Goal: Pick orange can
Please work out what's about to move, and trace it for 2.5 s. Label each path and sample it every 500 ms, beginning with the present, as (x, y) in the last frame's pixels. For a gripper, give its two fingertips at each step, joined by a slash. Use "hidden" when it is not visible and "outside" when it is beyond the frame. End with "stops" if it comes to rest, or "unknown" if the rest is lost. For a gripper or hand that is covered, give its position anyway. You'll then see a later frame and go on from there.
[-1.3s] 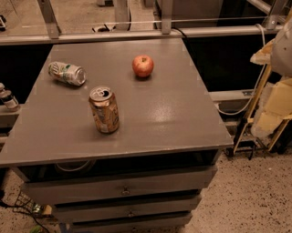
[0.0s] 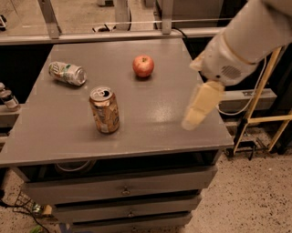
robot gripper: (188, 126)/(199, 88) (145, 124)/(157, 89) (117, 126)/(130, 91) (100, 127)/(113, 95) (92, 124)/(102, 100) (86, 122)/(95, 103)

